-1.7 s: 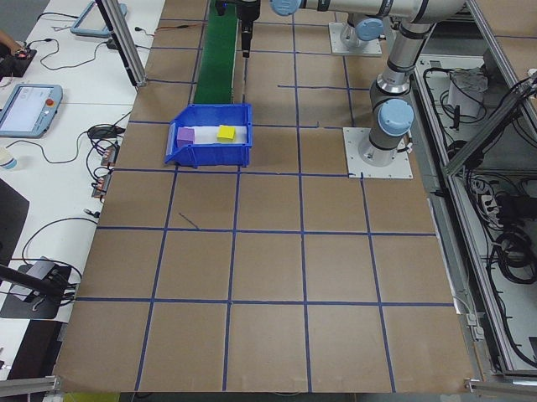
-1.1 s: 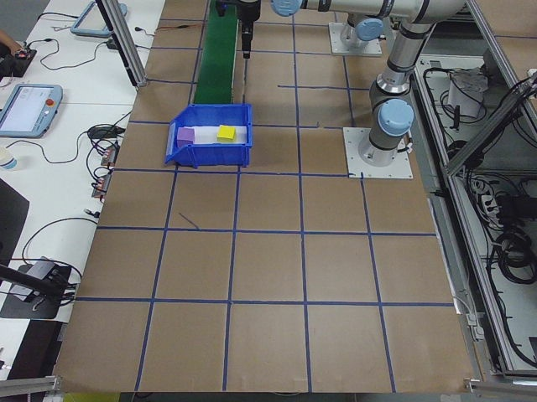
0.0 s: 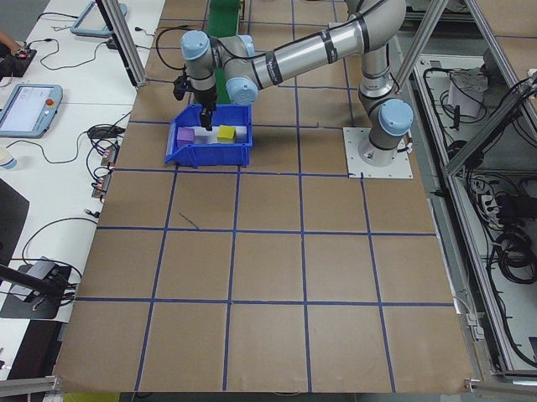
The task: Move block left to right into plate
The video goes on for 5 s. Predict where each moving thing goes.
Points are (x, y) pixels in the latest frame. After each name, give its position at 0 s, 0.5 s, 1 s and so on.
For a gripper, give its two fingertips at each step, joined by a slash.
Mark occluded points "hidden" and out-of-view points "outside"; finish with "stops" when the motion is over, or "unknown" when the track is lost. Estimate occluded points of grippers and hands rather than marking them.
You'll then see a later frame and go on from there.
yellow block: (226, 134) (226, 134) (226, 134) (218, 113) (209, 87) (210, 85) (213, 86) (215, 86) (215, 82) (215, 76) (216, 71)
robot gripper: (207, 131)/(208, 122) (214, 136)/(215, 127) (222, 141)/(223, 132) (216, 120)/(217, 112) (207, 93)/(208, 86) (209, 90)/(209, 83) (212, 91)/(213, 84) (210, 89)/(211, 81) (202, 95)/(203, 87) (192, 102)/(193, 94) (185, 113)/(186, 105)

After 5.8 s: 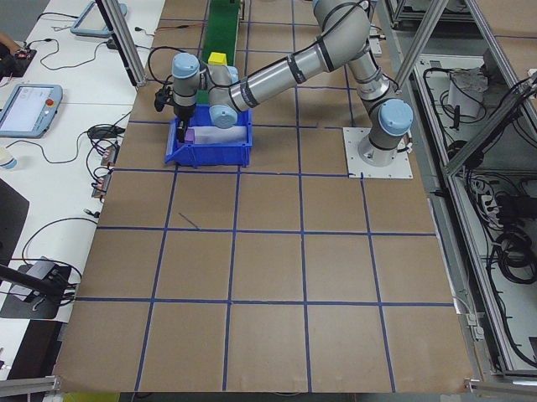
yellow block: (217, 63) (218, 58) (219, 53) (219, 49) (220, 44) (220, 40) (221, 38) hidden hidden hidden (223, 17)
purple block: (185, 137) (185, 137) (185, 137) (189, 127) (196, 109) (203, 91) (208, 82) (210, 83) (212, 84) (214, 82) (214, 76)
robot gripper: (180, 142)/(182, 132) (181, 143)/(182, 133) (181, 143)/(183, 134) (185, 134)/(186, 126) (192, 116)/(193, 108) (199, 97)/(200, 90) (204, 86)/(204, 79) (205, 83)/(206, 75) (206, 79)/(207, 72) (213, 72)/(214, 65) (228, 60)/(228, 54)

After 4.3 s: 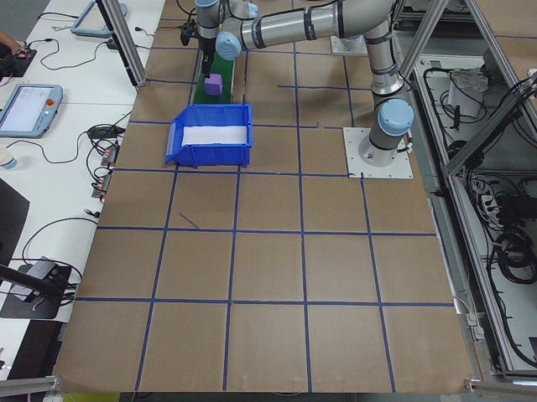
purple block: (213, 85) (214, 79) (215, 73) (215, 69) (216, 64) (217, 59) (217, 54) (218, 50) (218, 46) (219, 41) (220, 37)
robot gripper: (206, 77)/(207, 70) (222, 65)/(222, 59) (236, 54)/(236, 49) (246, 60)/(246, 55) (254, 64)/(254, 59) stops

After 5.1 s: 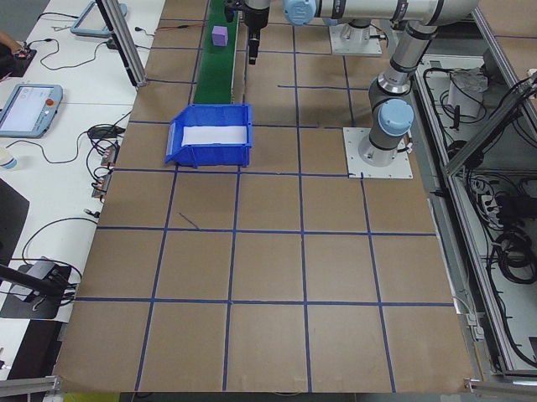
purple block: (220, 36) (220, 31) (220, 27) (221, 23) (222, 19) (223, 16) (223, 13) (223, 11) hidden hidden hidden

